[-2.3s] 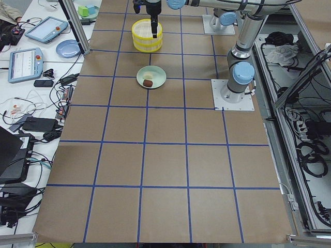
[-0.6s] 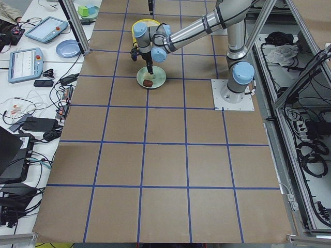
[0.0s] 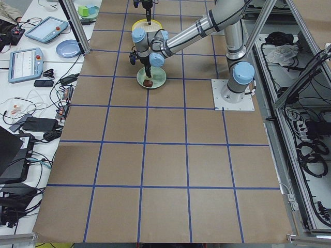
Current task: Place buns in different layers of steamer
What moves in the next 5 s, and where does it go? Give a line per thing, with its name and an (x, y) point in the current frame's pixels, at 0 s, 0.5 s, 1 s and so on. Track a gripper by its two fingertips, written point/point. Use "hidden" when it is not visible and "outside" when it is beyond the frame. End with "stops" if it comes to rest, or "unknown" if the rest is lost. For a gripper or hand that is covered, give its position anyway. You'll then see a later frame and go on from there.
white bun: (148, 76) (146, 75) (145, 74) (143, 60) (146, 47) (152, 39) (153, 40) (154, 42) (154, 42) hidden hidden
yellow steamer layer: (147, 31) (148, 27) (148, 23) (149, 14) (150, 9) (150, 7) (151, 7) (151, 7) (150, 9) (149, 14) (148, 21)
robot's left gripper: (150, 78)/(150, 68) (149, 76)/(149, 72) (147, 73)/(147, 72) (143, 61)/(143, 60) (147, 44)/(146, 44) (152, 38)/(152, 37) (155, 40)/(154, 36) (156, 41)/(152, 31) (151, 42)/(149, 32) (144, 55)/(144, 46) (143, 73)/(145, 64)
robot's right gripper: (151, 25)/(151, 20) (151, 23)/(151, 22) (151, 15)/(151, 14) (150, 4)/(150, 4) outside outside outside outside outside (151, 8)/(151, 7) (151, 20)/(151, 19)

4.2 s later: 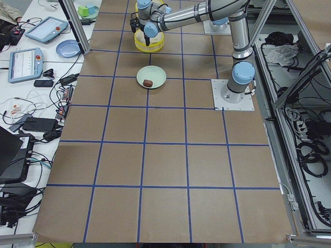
brown bun: (148, 83) (148, 83) (148, 83) (148, 83) (148, 84) (148, 83) (148, 83) (147, 79) (145, 62) (144, 44) (147, 33)
yellow steamer layer: (150, 10) (149, 17) (148, 25) (148, 30) stops
robot's left gripper: (147, 47)/(146, 37) (142, 65)/(143, 56) (145, 77)/(147, 68) (148, 81)/(149, 71) (148, 83)/(150, 74) (147, 86)/(149, 76) (146, 86)/(149, 77) (146, 83)/(147, 81) (143, 66)/(143, 64) (145, 37)/(145, 36) (149, 25)/(149, 24)
robot's right gripper: (152, 2)/(152, 1) (151, 15)/(151, 14) (151, 22)/(151, 21) (151, 22)/(151, 21) (152, 23)/(152, 22) (152, 24)/(152, 20) (148, 9)/(150, 2) outside outside stops

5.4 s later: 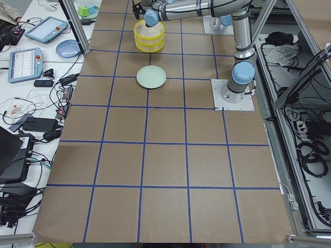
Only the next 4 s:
brown bun: (149, 24) (151, 30) (151, 34) stops
robot's left gripper: (150, 25)/(150, 24) (151, 30)/(150, 28) (151, 33)/(149, 26) (150, 31)/(148, 24) (145, 34)/(145, 25) (149, 36)/(151, 28) (154, 36)/(155, 27) stops
robot's right gripper: outside outside outside outside (154, 2)/outside (151, 6)/outside outside outside outside

